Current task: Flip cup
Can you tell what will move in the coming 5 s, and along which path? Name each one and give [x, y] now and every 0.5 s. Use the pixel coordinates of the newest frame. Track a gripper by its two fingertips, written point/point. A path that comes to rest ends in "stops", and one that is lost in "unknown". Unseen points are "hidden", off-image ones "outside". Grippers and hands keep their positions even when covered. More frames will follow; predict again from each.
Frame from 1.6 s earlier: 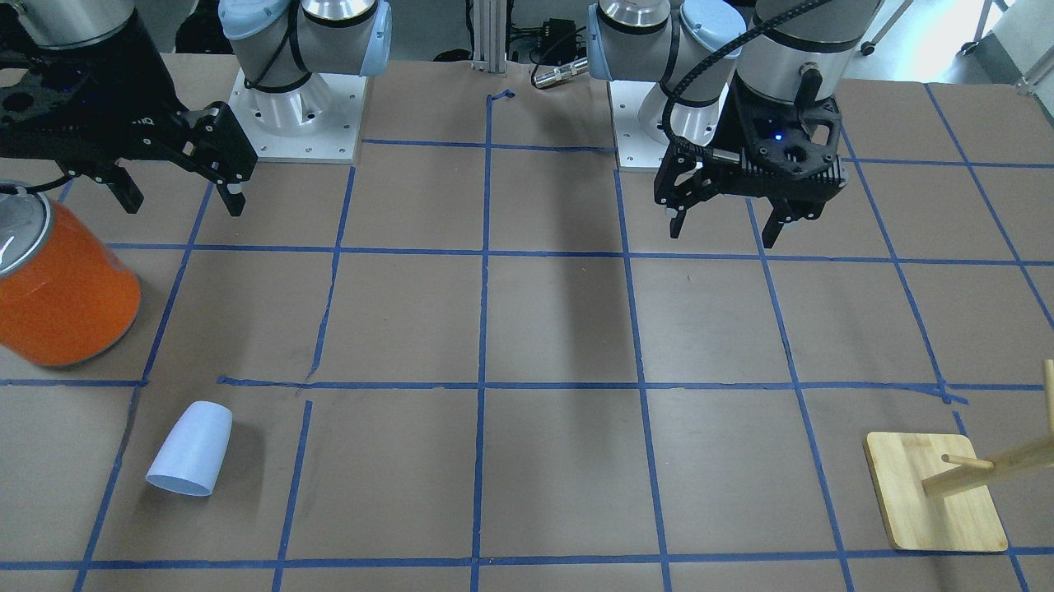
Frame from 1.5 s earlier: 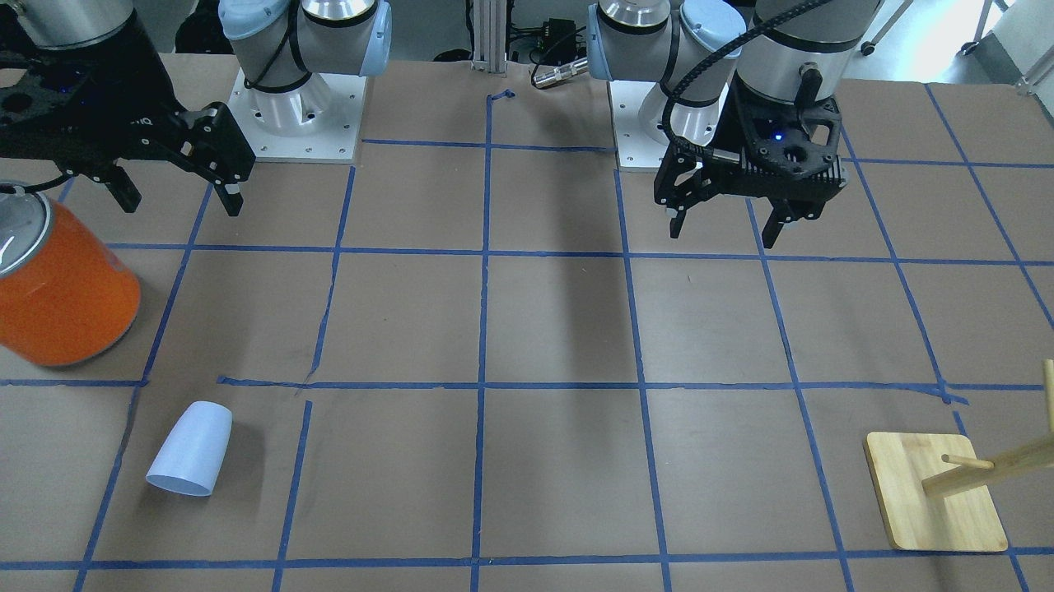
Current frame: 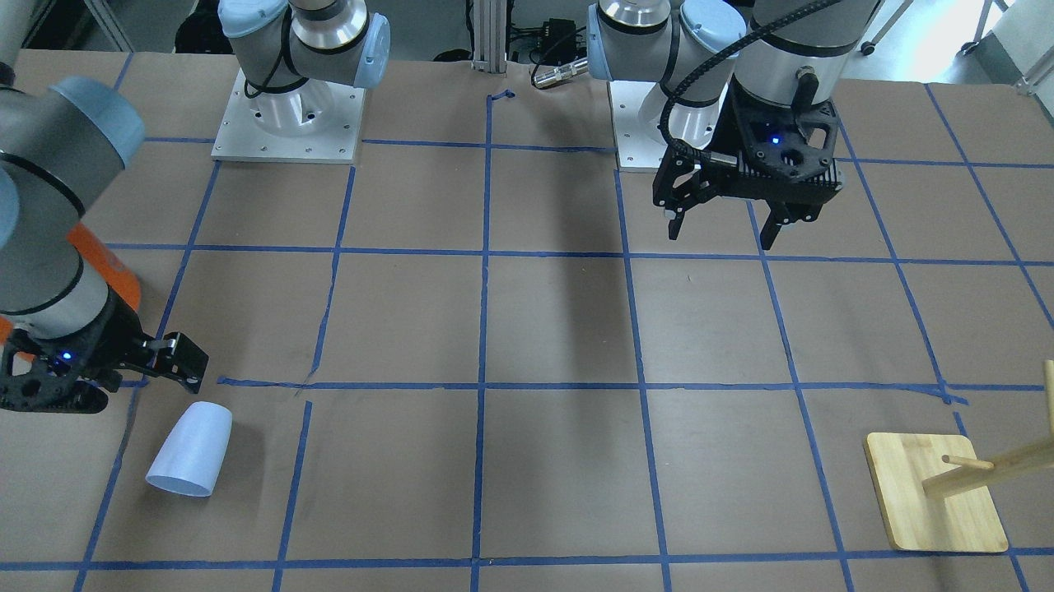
light blue cup: [191, 449] [191, 449] [191, 449] [195, 450] [315, 427] [483, 394] [518, 386] stops
robot's left gripper: [759, 245]/[675, 236] [759, 244]/[675, 236] [758, 244]/[675, 236] [759, 244]/[675, 236] [759, 245]/[675, 236] [760, 244]/[676, 235] [760, 243]/[676, 234] [759, 243]/[675, 234] [761, 245]/[678, 237] [750, 271]/[673, 261] [678, 340]/[623, 325]
robot's right gripper: [194, 386]/[121, 385] [220, 432]/[154, 430] [228, 444]/[172, 443] [237, 435]/[182, 439] [393, 407]/[344, 438] [496, 369]/[478, 412] [509, 364]/[512, 405] [508, 368]/[513, 409] [506, 354]/[510, 405] [469, 289]/[456, 342] [389, 198]/[325, 234]

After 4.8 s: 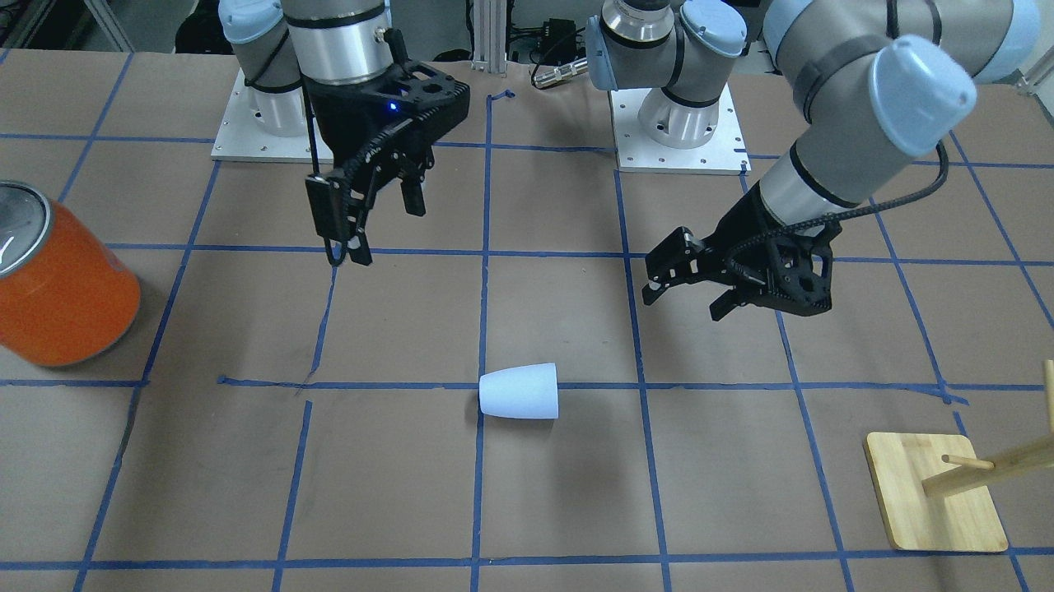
light blue cup: [519, 393] [519, 393] [519, 393] [519, 393] [519, 393] [513, 393] [578, 415] [663, 443] [748, 470] [767, 476] [767, 475]
robot's left gripper: [710, 311]/[648, 296] [629, 369]/[585, 352] [584, 387]/[552, 372] [554, 392]/[525, 379] [537, 389]/[508, 375] [515, 386]/[507, 382] [519, 390]/[517, 390] [621, 434]/[618, 434] [732, 461]/[728, 461] [750, 475]/[747, 474] [742, 470]/[737, 469]
robot's right gripper: [423, 226]/[380, 273] [350, 177]/[265, 198] [301, 169]/[203, 176] [273, 172]/[173, 175] [264, 172]/[168, 168] [269, 170]/[175, 166] stops

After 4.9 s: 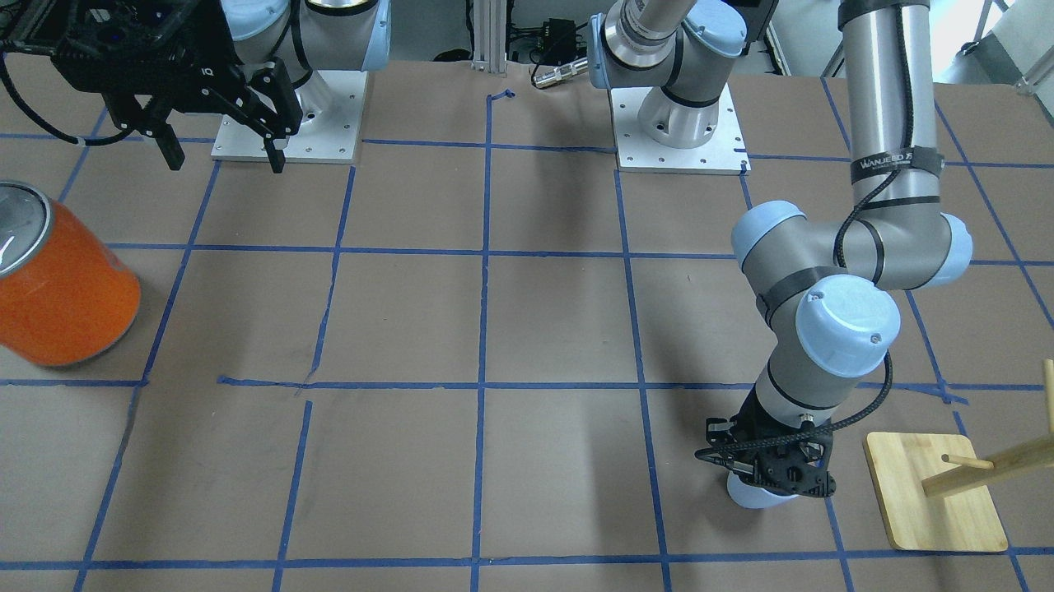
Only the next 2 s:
robot's left gripper: [742, 470]/[738, 470] [771, 449]/[718, 441] [786, 345]/[707, 338] [793, 244]/[705, 242] [798, 228]/[710, 225]

